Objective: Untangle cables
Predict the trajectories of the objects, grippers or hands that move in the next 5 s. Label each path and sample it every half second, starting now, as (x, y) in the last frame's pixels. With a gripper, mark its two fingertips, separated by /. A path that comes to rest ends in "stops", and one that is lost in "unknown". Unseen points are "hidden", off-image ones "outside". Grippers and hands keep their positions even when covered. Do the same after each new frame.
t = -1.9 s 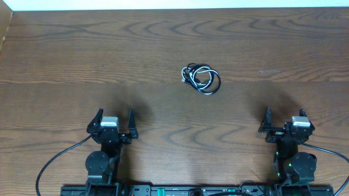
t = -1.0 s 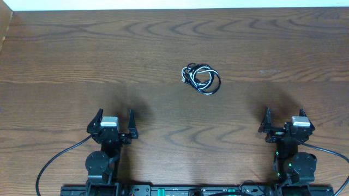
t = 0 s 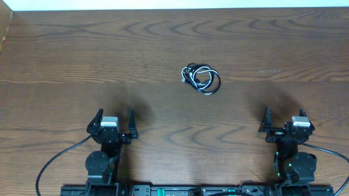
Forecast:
white cable: (200, 78) (200, 78) (200, 78) (200, 78) (200, 78) (200, 78) (200, 78) (200, 78) (203, 82) (208, 92) (212, 98)
black cable one: (202, 78) (202, 78) (202, 78) (202, 78) (202, 78) (202, 78) (202, 78) (203, 78) (204, 82) (208, 92) (212, 99)
black cable two: (201, 78) (201, 78) (201, 78) (201, 78) (201, 78) (201, 78) (202, 78) (202, 78) (204, 82) (208, 91) (212, 98)
robot's left gripper: (103, 110)/(131, 111) (103, 111)/(131, 111) (107, 112)/(133, 112) (112, 110)/(138, 109) (116, 109)/(142, 107) (129, 73)/(155, 73) (172, 66)/(191, 70) (187, 77)/(201, 81) (194, 83)/(199, 84) (195, 88)/(196, 88) (204, 93)/(205, 93)
robot's right gripper: (267, 108)/(299, 110) (267, 108)/(299, 110) (267, 106)/(299, 108) (262, 102)/(292, 103) (254, 97)/(283, 96) (253, 97)/(282, 96) (253, 97)/(281, 97) (253, 97)/(281, 97) (253, 98)/(281, 97) (246, 100)/(266, 99) (224, 108)/(237, 107)

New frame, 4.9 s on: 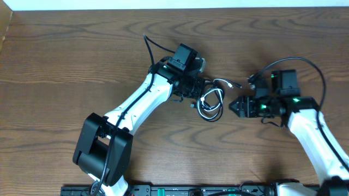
white cable: (212, 99) (215, 96) (213, 101) (212, 111) (219, 117) (223, 117) (223, 117) (223, 118) (222, 118) (219, 117) (227, 122)
black cable one: (212, 99) (216, 99) (215, 104) (213, 111) (220, 116) (223, 117) (223, 117) (222, 118) (221, 118) (221, 115) (230, 119)
black cable two: (212, 98) (216, 98) (215, 103) (214, 110) (221, 116) (224, 116) (224, 116) (224, 117) (223, 117) (225, 114) (234, 114)
robot's left gripper: (202, 92)/(203, 92) (210, 85)/(211, 85) (190, 88)/(197, 90) (180, 85)/(197, 89) (183, 87)/(199, 90) (199, 85)/(214, 87) (209, 95)/(222, 98) (217, 102)/(225, 106) (209, 103)/(210, 104) (194, 103)/(196, 103) (174, 87)/(178, 87)
robot's right gripper: (230, 106)/(243, 106) (221, 106)/(223, 106) (231, 111)/(231, 111) (218, 116)/(218, 116) (243, 126)/(243, 126) (238, 127)/(239, 127) (238, 127)/(239, 127) (238, 127)/(239, 127) (241, 128)/(241, 128) (255, 126)/(255, 126) (274, 130)/(274, 130)

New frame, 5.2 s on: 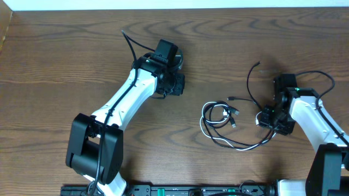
white cable: (232, 126) (233, 126) (233, 126) (233, 126) (229, 125) (226, 123) (217, 126) (211, 130) stops
black cable one: (236, 122) (236, 122) (236, 122) (237, 122) (231, 121) (226, 119) (219, 123) (212, 127) stops
black cable two: (240, 115) (240, 115) (240, 115) (240, 115) (235, 115) (230, 114) (224, 117) (219, 121) stops
robot's left gripper: (176, 89)/(181, 89) (182, 96)/(194, 98) (196, 110)/(207, 113) (207, 113)/(208, 113) (212, 103)/(213, 103) (215, 103)/(216, 103) (221, 102)/(221, 103) (200, 105)/(206, 107) (171, 111)/(184, 113) (158, 118)/(174, 115) (165, 127)/(179, 124)
robot's right gripper: (265, 126)/(275, 130) (241, 115)/(256, 120) (237, 106)/(253, 107) (239, 108)/(256, 109) (230, 105)/(246, 107) (215, 100)/(227, 103) (209, 98)/(220, 99) (215, 100)/(226, 102) (218, 106)/(243, 108) stops

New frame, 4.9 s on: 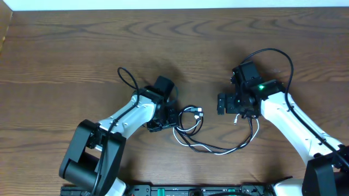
white cable: (210, 131) (210, 131) (212, 128) (213, 125) (213, 124) (214, 125) (212, 122) (208, 116) (225, 98) (231, 84) (231, 82)
black cable one: (211, 127) (212, 128) (213, 126) (215, 123) (216, 122) (216, 121) (214, 118) (211, 112) (195, 94) (188, 97) (190, 100)
black cable two: (218, 121) (218, 122) (221, 121) (223, 119) (225, 119) (227, 121) (226, 119) (224, 119) (208, 99) (203, 96) (210, 98)
robot's left gripper: (163, 128)/(178, 125) (175, 127)/(185, 127) (180, 123)/(181, 123) (193, 106)/(194, 106) (200, 109)/(201, 109) (201, 108)/(202, 108) (206, 98)/(207, 98) (198, 102)/(199, 102) (155, 86)/(156, 86) (132, 81)/(133, 80) (129, 85)/(130, 84)
robot's right gripper: (219, 107)/(244, 108) (219, 107)/(244, 108) (214, 106)/(238, 107) (199, 106)/(220, 103) (211, 99)/(236, 100) (200, 102)/(223, 104) (196, 101)/(218, 102) (216, 101)/(242, 105) (244, 99)/(271, 106) (248, 100)/(275, 108) (214, 98)/(237, 98)

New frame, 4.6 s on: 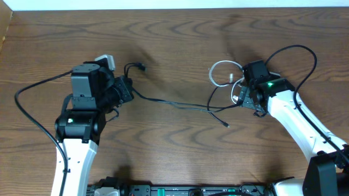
white cable: (233, 81) (230, 82) (228, 83) (227, 81) (227, 81) (227, 81) (233, 73) (241, 70) (250, 72) stops
black cable one: (187, 98) (190, 101) (194, 104) stops
black cable two: (202, 96) (212, 98) (223, 100) stops
robot's left gripper: (129, 80)/(130, 80) (131, 85)/(132, 85) (148, 94)/(160, 91) (169, 107)/(182, 108) (168, 113)/(181, 114) (165, 114)/(179, 115) stops
robot's right gripper: (247, 100)/(274, 108) (211, 99)/(233, 98) (223, 102)/(248, 101) (230, 103)/(256, 101) (234, 91)/(260, 87) (243, 96)/(253, 94) (238, 69)/(238, 69) (282, 25)/(282, 25) outside (282, 62)/(302, 64) (263, 73)/(282, 80)

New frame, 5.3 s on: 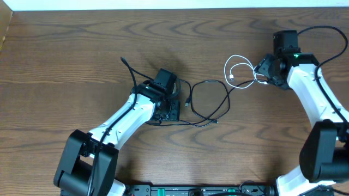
white cable: (250, 72) (250, 72) (250, 72) (263, 59) (275, 46) (329, 93) (339, 100) (336, 104) stops
robot's left gripper: (165, 115)/(178, 116) (164, 116)/(178, 117) (164, 117)/(178, 117) (164, 118)/(177, 118) (164, 118)/(177, 119) (164, 118)/(177, 119) (163, 118)/(177, 119) (163, 118)/(177, 119) (160, 117)/(174, 117) (144, 111)/(159, 110) (143, 112)/(159, 111)
robot's right gripper: (263, 68)/(279, 80) (260, 71)/(273, 83) (265, 74)/(275, 86) (270, 73)/(270, 73) (311, 24)/(311, 24) outside outside outside (315, 72)/(330, 84) (248, 81)/(267, 84) (218, 105)/(235, 105)

